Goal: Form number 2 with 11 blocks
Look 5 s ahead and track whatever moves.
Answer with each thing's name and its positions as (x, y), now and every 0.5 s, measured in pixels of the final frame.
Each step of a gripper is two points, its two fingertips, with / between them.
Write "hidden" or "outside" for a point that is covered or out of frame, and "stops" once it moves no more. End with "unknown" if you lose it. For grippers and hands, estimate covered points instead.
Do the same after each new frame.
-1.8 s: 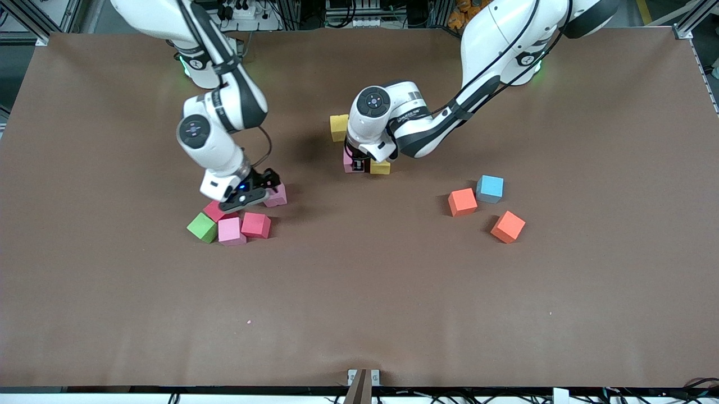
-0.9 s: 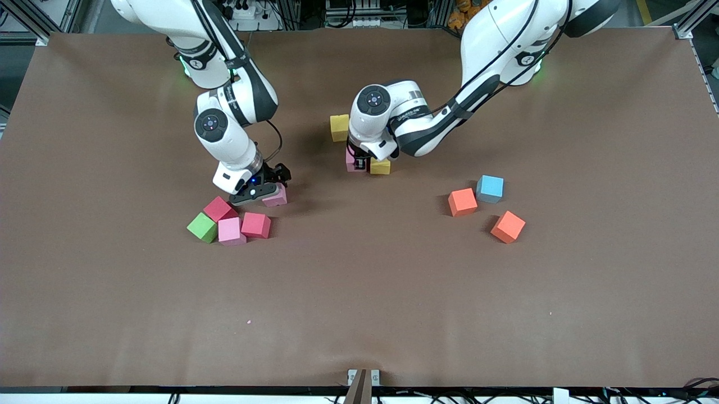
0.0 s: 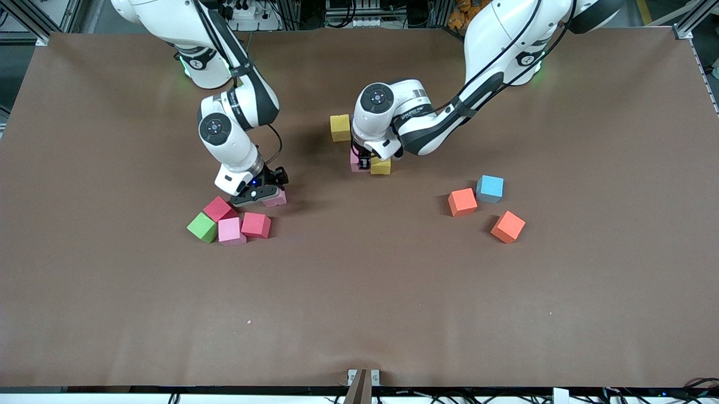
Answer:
pink block: (275, 195) (272, 192) (268, 190) (269, 189) (270, 189) (271, 188) (293, 178) (320, 168) (328, 167) (333, 163) (336, 162)
robot's left gripper: (361, 165)/(362, 150) (362, 166)/(362, 150) (363, 170)/(364, 144) (362, 170)/(363, 144) (365, 170)/(365, 143) (371, 171)/(372, 143) (383, 176)/(390, 147) (402, 189)/(414, 160) (424, 196)/(441, 169) (439, 197)/(461, 173) (444, 195)/(474, 181)
robot's right gripper: (258, 194)/(282, 188) (259, 187)/(277, 182) (257, 187)/(273, 180) (257, 184)/(271, 172) (257, 190)/(268, 176) (262, 191)/(270, 176) (285, 182)/(290, 166) (316, 173)/(318, 158) (324, 173)/(325, 159) (332, 169)/(332, 154) (334, 167)/(334, 153)

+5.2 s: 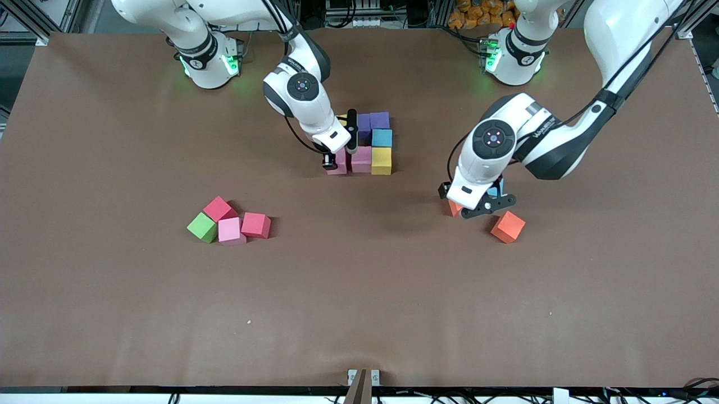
robot's left gripper: (450, 196)/(481, 186) (454, 202)/(486, 197) (453, 206)/(483, 202) (453, 207)/(482, 202) (452, 207)/(481, 201) (450, 207)/(479, 200) (451, 207)/(477, 200) (454, 207)/(474, 202) (441, 208)/(458, 205) (401, 215)/(419, 213) (371, 212)/(388, 211)
robot's right gripper: (334, 167)/(334, 153) (336, 167)/(337, 152) (338, 167)/(338, 152) (339, 167)/(339, 152) (341, 166)/(342, 152) (341, 169)/(342, 149) (342, 171)/(344, 146) (337, 162)/(338, 135) (300, 182)/(308, 154) (235, 216)/(250, 188) (209, 231)/(223, 204)

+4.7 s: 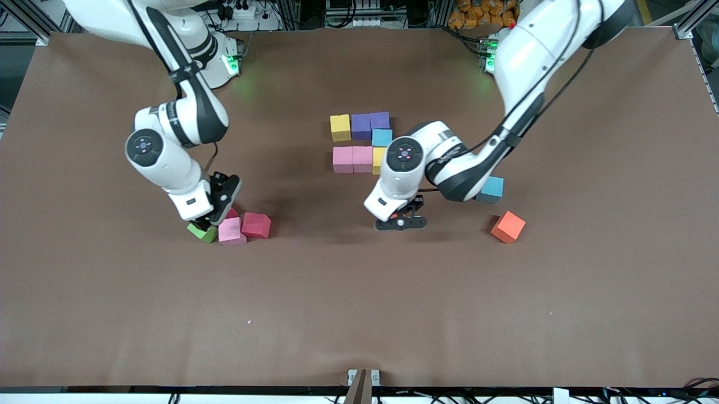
robot's left gripper: (386, 214)/(404, 213) (360, 207)/(378, 207) (341, 191)/(358, 192) (337, 184)/(354, 185) (339, 186)/(356, 186) (337, 184)/(354, 184) (336, 183)/(352, 182) (335, 182)/(352, 182) (335, 182)/(351, 181) (331, 178)/(352, 178) (327, 178)/(355, 177)
robot's right gripper: (216, 224)/(231, 197) (205, 236)/(218, 208) (203, 236)/(215, 208) (205, 237)/(216, 209) (223, 241)/(233, 213) (226, 246)/(234, 218) (227, 247)/(234, 219) (226, 247)/(233, 219) (227, 247)/(233, 220) (228, 245)/(233, 225) (226, 245)/(231, 228)

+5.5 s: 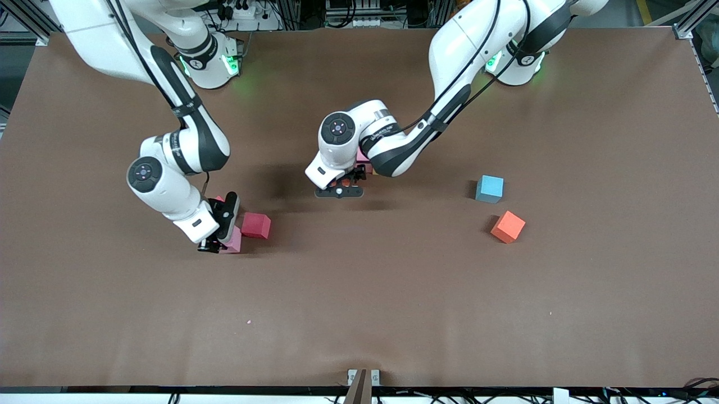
pink block: (229, 239) (235, 237) (265, 225) (295, 214) (321, 203) (335, 203) (338, 200) stops
robot's left gripper: (324, 181)/(353, 181) (337, 188)/(368, 186) (390, 202)/(424, 197) (445, 205)/(479, 205) (470, 203)/(502, 207) (474, 197)/(505, 200) (475, 190)/(505, 195) (484, 188)/(513, 194) (482, 187)/(511, 193) (483, 186)/(509, 192) (484, 187)/(504, 191)
robot's right gripper: (223, 248)/(228, 229) (228, 246)/(234, 228) (245, 238)/(252, 219) (286, 219)/(297, 202) (311, 205)/(328, 196) (324, 205)/(343, 201) (331, 198)/(349, 199) stops

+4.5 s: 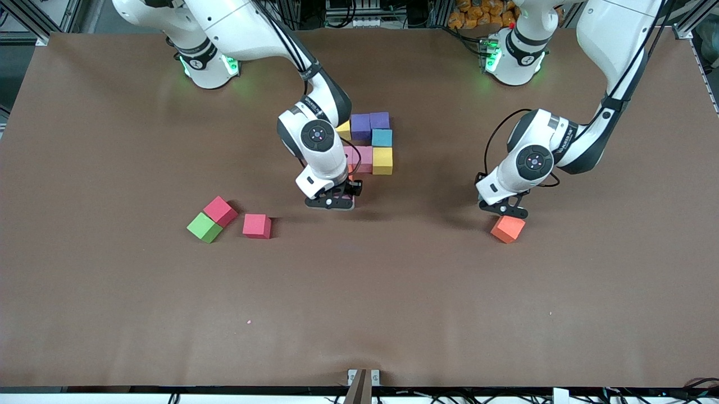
light blue block: (490, 189) (484, 193) (478, 198) (469, 202) (453, 203) (439, 199) (418, 197) (391, 198) (374, 200) (365, 200) (362, 200)
robot's left gripper: (483, 186)/(508, 191) (484, 187)/(503, 191) (482, 194)/(500, 196) (462, 200)/(481, 199) (451, 203)/(469, 199) (437, 202)/(452, 193) (406, 202)/(417, 187) (379, 204)/(385, 188) (375, 212)/(377, 195) (365, 209)/(364, 192) (364, 211)/(363, 194)
robot's right gripper: (332, 197)/(350, 197) (331, 197)/(349, 198) (331, 197)/(349, 198) (324, 197)/(352, 198) (326, 198)/(355, 199) (315, 184)/(346, 185) (252, 199)/(286, 198) (170, 192)/(207, 187) (115, 201)/(152, 193) (169, 222)/(201, 213) (228, 222)/(258, 217)

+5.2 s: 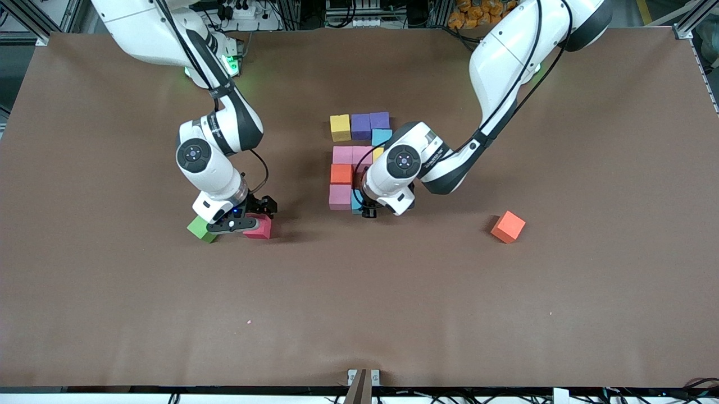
red block: (257, 227) (257, 227) (257, 227) (259, 226) (263, 225) (269, 222) (285, 215) (306, 206) (333, 196) (360, 193) (385, 192)
robot's left gripper: (362, 209)/(361, 193) (361, 209)/(360, 192) (361, 208)/(360, 191) (362, 208)/(361, 190) (361, 205)/(360, 186) (364, 206)/(365, 178) (366, 208)/(368, 179) (375, 211)/(378, 181) (413, 228)/(418, 196) (453, 232)/(456, 198) (488, 243)/(487, 208)
robot's right gripper: (240, 220)/(270, 216) (237, 223)/(267, 220) (240, 226)/(269, 224) (251, 227)/(269, 226) (249, 224)/(268, 223) (253, 223)/(271, 221) (274, 216)/(294, 211) (295, 206)/(314, 198) (318, 197)/(334, 188) (364, 199)/(375, 185) (380, 197)/(387, 182)

